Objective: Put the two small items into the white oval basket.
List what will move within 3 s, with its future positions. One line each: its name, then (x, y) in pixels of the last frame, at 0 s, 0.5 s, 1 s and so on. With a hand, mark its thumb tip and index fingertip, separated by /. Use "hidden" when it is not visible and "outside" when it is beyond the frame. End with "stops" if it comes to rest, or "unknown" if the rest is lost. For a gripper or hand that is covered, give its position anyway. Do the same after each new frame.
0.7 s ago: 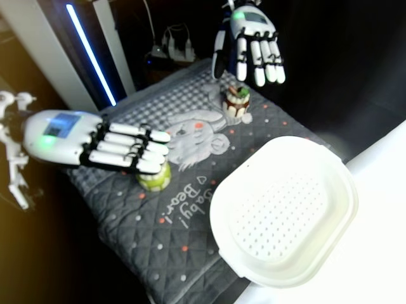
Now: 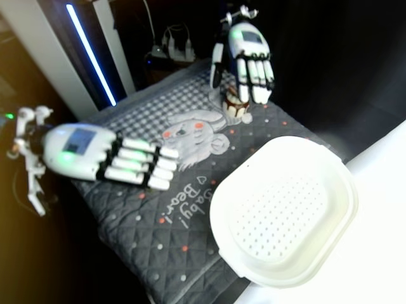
chocolate drip toy cake: (236, 103) (236, 103) (237, 96) (249, 83) (293, 121) (305, 171) (322, 203)
left robot hand: (143, 152)/(178, 154) (145, 161)/(181, 168) (143, 165)/(162, 170) (154, 149)/(178, 152) (229, 171)/(249, 176) (258, 170)/(292, 175) (243, 150)/(281, 152)
right robot hand: (214, 88)/(244, 102) (223, 103)/(239, 119) (224, 101)/(241, 105) (233, 94)/(255, 91) (273, 132)/(315, 135) (262, 152)/(326, 180) (257, 129)/(332, 151)

